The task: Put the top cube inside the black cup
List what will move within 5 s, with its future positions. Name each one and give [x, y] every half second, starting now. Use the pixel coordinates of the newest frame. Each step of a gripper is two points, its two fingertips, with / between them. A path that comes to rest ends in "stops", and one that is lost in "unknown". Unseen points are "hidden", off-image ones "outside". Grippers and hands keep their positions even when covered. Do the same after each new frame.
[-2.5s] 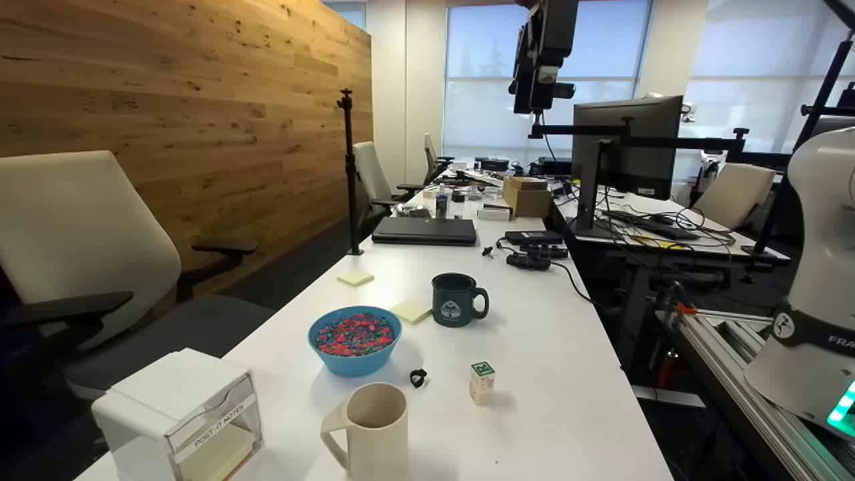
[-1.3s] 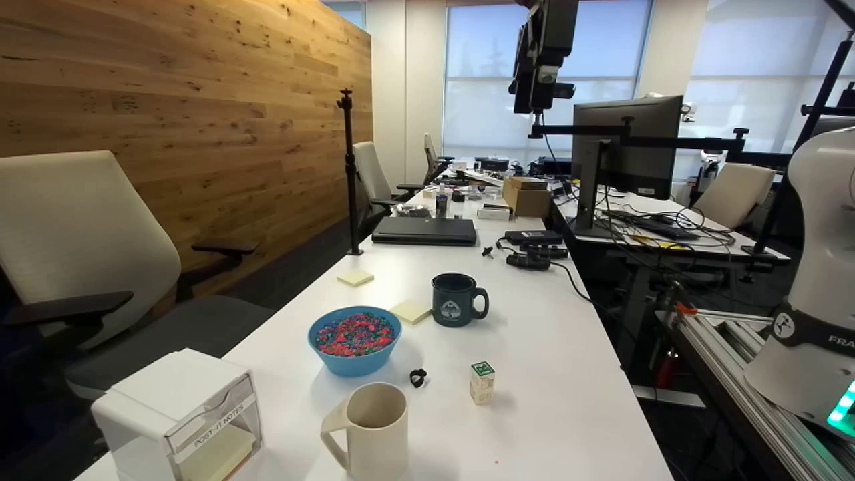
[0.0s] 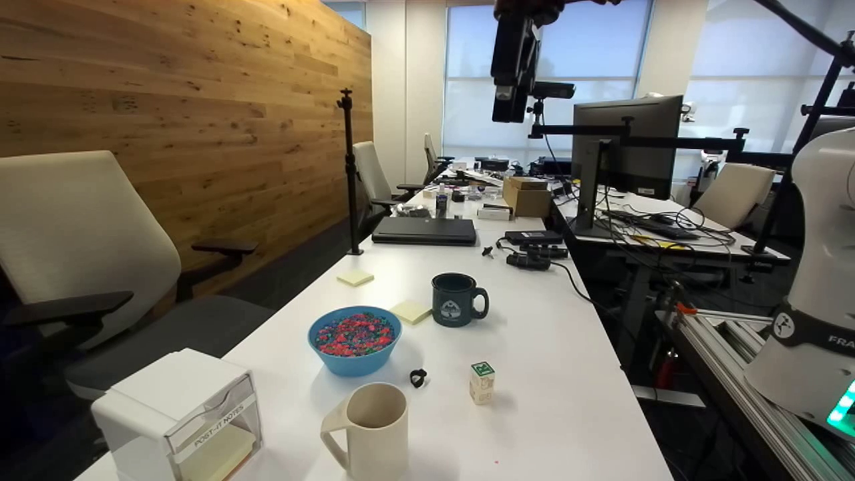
gripper: [514, 121]/[500, 121] [513, 132]/[493, 140] [513, 139]/[491, 147] [512, 137]/[488, 144] [498, 141]/[478, 146] [502, 157]/[487, 160] [499, 156]/[485, 159] [499, 166]/[486, 171] [508, 214]/[501, 231] [504, 235]/[499, 257] [493, 265]/[490, 292]

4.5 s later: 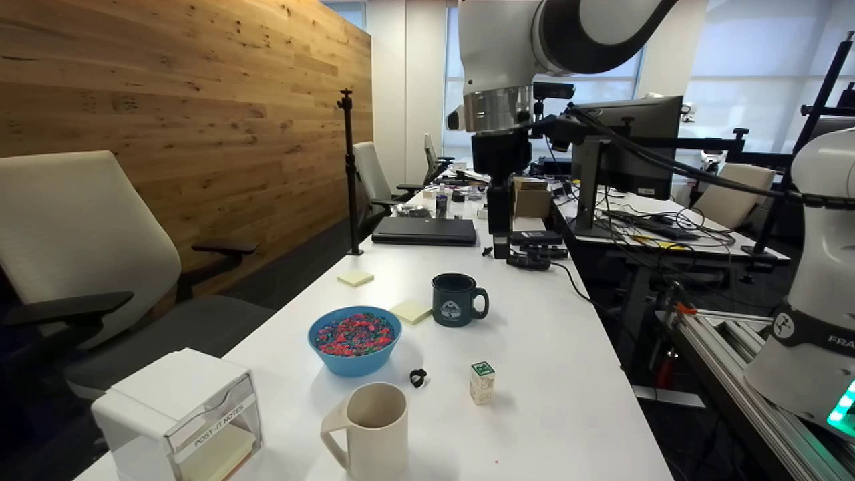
gripper: [505, 233]/[501, 255] [493, 264]/[490, 290] [491, 276]/[489, 305] [487, 276]/[486, 304] [485, 298]/[488, 328] [489, 312]/[495, 344] [487, 320]/[494, 352] [485, 329]/[494, 361] [486, 333]/[496, 365] [486, 338]/[497, 371] [476, 339]/[487, 372]

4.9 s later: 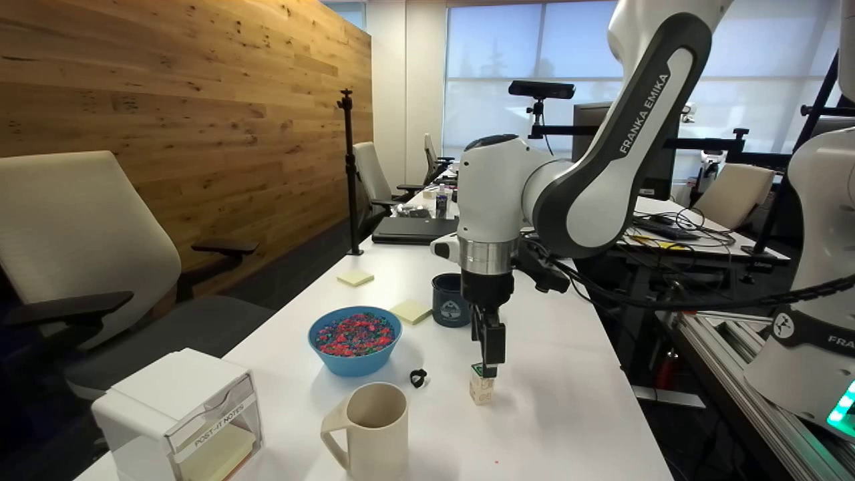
wooden cube with green face: [482, 374] [482, 374] [482, 374] [482, 373] [481, 369] [477, 341] [474, 313] [497, 296] [497, 287] [491, 285] [492, 271]
gripper: [477, 338]/[487, 371] [478, 346]/[490, 380] [480, 352]/[492, 382] [483, 364]/[489, 378] [481, 362]/[486, 376] [470, 332]/[474, 345] [479, 306]/[480, 317] [506, 293]/[500, 301] [508, 283]/[499, 290] [500, 284]/[491, 290] [502, 272]/[491, 276]

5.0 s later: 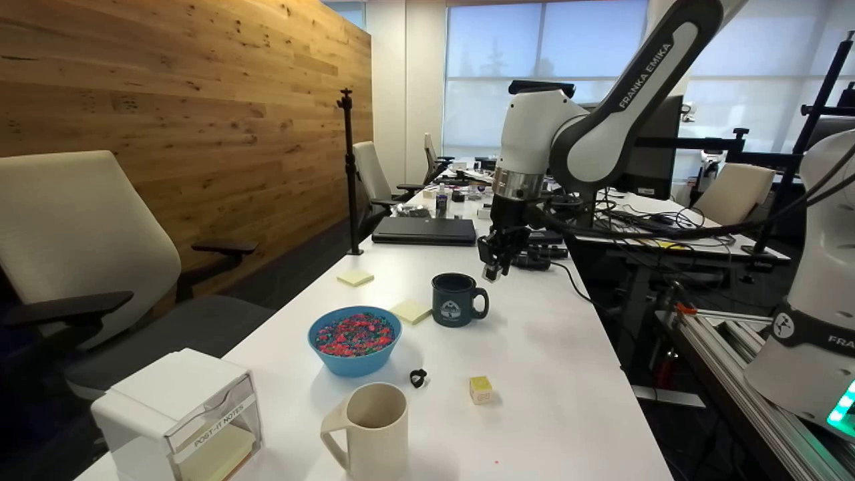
wooden cube with green face: [492, 271] [488, 267] [480, 270] [472, 272] [465, 269] [457, 266] [450, 264] [446, 268] hidden hidden hidden
gripper: [502, 272]/[491, 276] [497, 268]/[487, 271] [487, 285]/[476, 289] [482, 276]/[471, 279] [478, 271]/[467, 273] [468, 267]/[457, 269] [458, 264]/[447, 265] [452, 268]/[440, 270] [452, 267]/[440, 269] [461, 262]/[435, 266] [466, 265]/[437, 270]

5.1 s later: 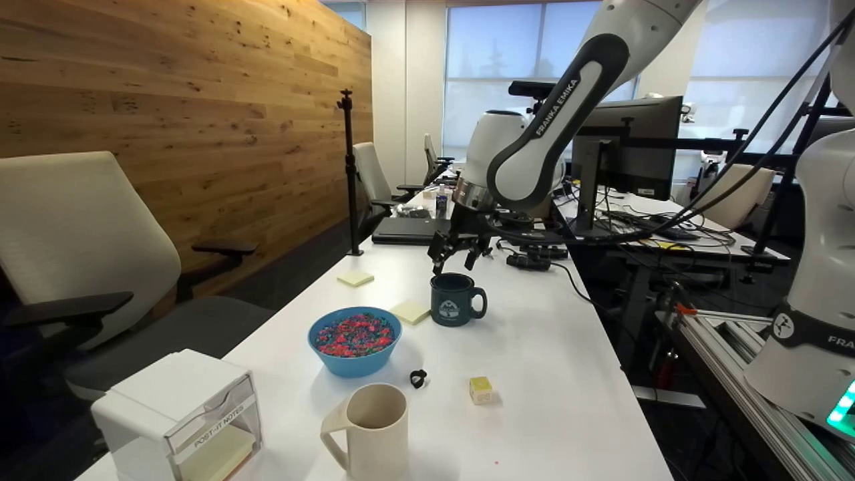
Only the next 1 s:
gripper: [467, 267]/[438, 273] [468, 277]/[440, 289] [473, 289]/[452, 311]

